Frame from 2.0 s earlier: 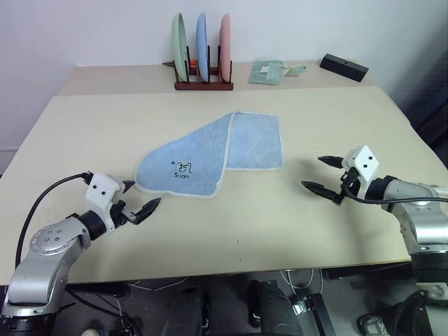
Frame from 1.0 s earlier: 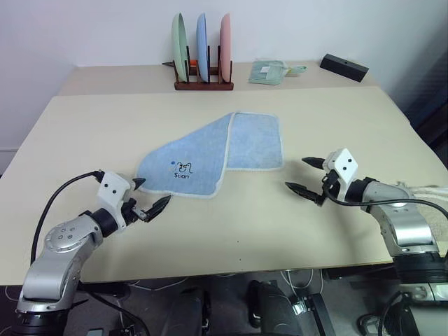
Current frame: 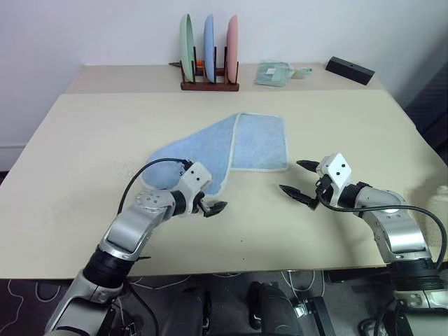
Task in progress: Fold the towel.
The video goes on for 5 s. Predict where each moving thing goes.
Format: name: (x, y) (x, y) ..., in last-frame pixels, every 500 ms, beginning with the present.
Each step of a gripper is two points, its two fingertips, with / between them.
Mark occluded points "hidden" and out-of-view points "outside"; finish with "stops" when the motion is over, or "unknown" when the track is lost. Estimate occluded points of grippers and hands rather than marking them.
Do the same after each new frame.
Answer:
light blue towel: (217, 154) (216, 153) (221, 178) (205, 204) (209, 196) stops
left gripper: (209, 185)/(227, 203) (208, 183)/(211, 186) (198, 239)/(200, 242) (147, 258)/(149, 263) (146, 230)/(148, 233) (146, 227)/(149, 230) (147, 223)/(150, 227) (150, 220)/(153, 224) (151, 221)/(154, 225) stops
right gripper: (296, 162)/(279, 186) (297, 163)/(279, 186) (290, 147)/(274, 172) (294, 140)/(283, 169) (303, 160)/(298, 185) (296, 168)/(295, 178) (292, 169)/(293, 173) (289, 168)/(289, 185) (284, 165)/(281, 186) (279, 161)/(273, 187) (274, 155)/(265, 185)

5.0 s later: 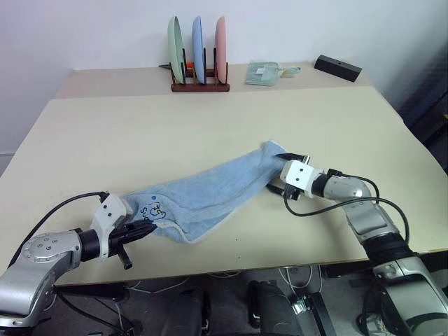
light blue towel: (207, 194) (211, 191) (220, 186) (225, 92) (221, 160) (224, 181) (225, 182) (224, 180) (224, 179) (218, 127) (215, 112)
left gripper: (154, 223)/(157, 226) (155, 221)/(158, 225) (155, 211)/(157, 214) (124, 67)/(128, 71) (132, 166)/(135, 169) (146, 195)/(148, 198) (150, 196)/(153, 199) (151, 194)/(154, 197) (153, 192)/(155, 195) (124, 116)/(127, 119) (101, 107)/(105, 110)
right gripper: (274, 155)/(265, 185) (291, 157)/(289, 165) (308, 158)/(309, 161) (333, 76)/(331, 83) (318, 160)/(318, 164) (310, 176)/(312, 198) (302, 178)/(307, 202) (307, 176)/(310, 192) (311, 174)/(312, 181) (317, 107)/(318, 112) (320, 100)/(321, 106)

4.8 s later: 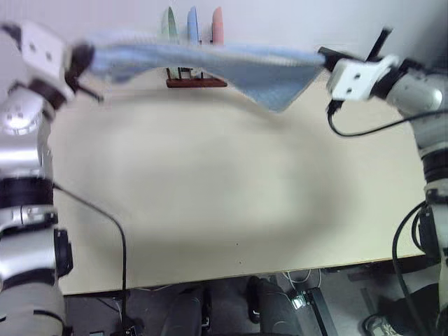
light blue towel: (214, 68) (218, 179) (214, 191) (210, 188) (207, 186) (207, 186) (207, 186) (211, 185) (235, 182) (254, 183) (247, 185)
left gripper: (89, 46)/(93, 50) (120, 198)/(123, 202) (120, 207)/(127, 213) (114, 194)/(127, 202) (103, 178)/(120, 186) (121, 159)/(142, 171) (187, 157)/(207, 185) (215, 177)/(230, 207) (208, 181)/(224, 208) stops
right gripper: (319, 51)/(320, 57) (322, 174)/(322, 179) (309, 171)/(308, 183) (293, 149)/(291, 169) (296, 130)/(287, 156) (312, 144)/(300, 162) (301, 172)/(299, 176) (299, 165)/(300, 169) (323, 157)/(324, 160) (303, 152)/(304, 156) (265, 178)/(262, 186)

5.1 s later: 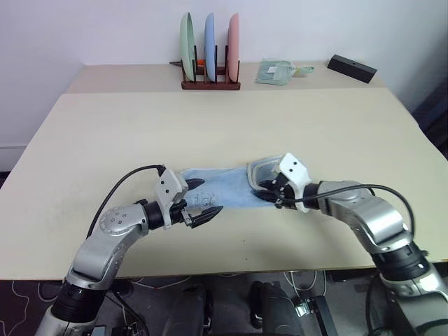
light blue towel: (245, 186) (244, 186) (244, 186) (244, 186) (244, 186) (198, 178) (216, 178) (227, 180) stops
left gripper: (205, 181)/(223, 207) (196, 199)/(217, 219) (187, 218)/(211, 232) (182, 212)/(199, 220) (181, 195)/(187, 198) (134, 160)/(137, 163) (227, 171)/(229, 173) (242, 178)/(250, 188) (204, 154)/(206, 156) (206, 179)/(208, 181) (194, 165)/(196, 168)
right gripper: (258, 183)/(253, 192) (268, 174)/(263, 182) (279, 165)/(272, 172) (275, 156)/(262, 175) (264, 172)/(254, 201) (274, 167)/(262, 195) (276, 163)/(262, 190) (277, 161)/(264, 183) (274, 150)/(272, 154) (236, 184)/(234, 187) (264, 158)/(253, 171)

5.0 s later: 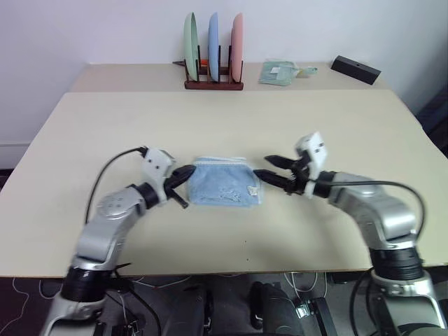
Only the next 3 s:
light blue towel: (225, 182) (221, 181) (272, 155) (324, 129) (372, 157) (376, 160) (379, 162)
left gripper: (194, 165)/(196, 168) (185, 191)/(187, 193) (187, 195)/(189, 197) (190, 199)/(192, 201) (202, 198)/(204, 200) (197, 196)/(199, 198) (174, 174)/(176, 176)
right gripper: (264, 158)/(253, 171) (250, 185)/(249, 188) (294, 155)/(293, 159) (337, 126)/(338, 130) (392, 162)/(392, 169) (389, 155)/(384, 166) (325, 148)/(302, 163)

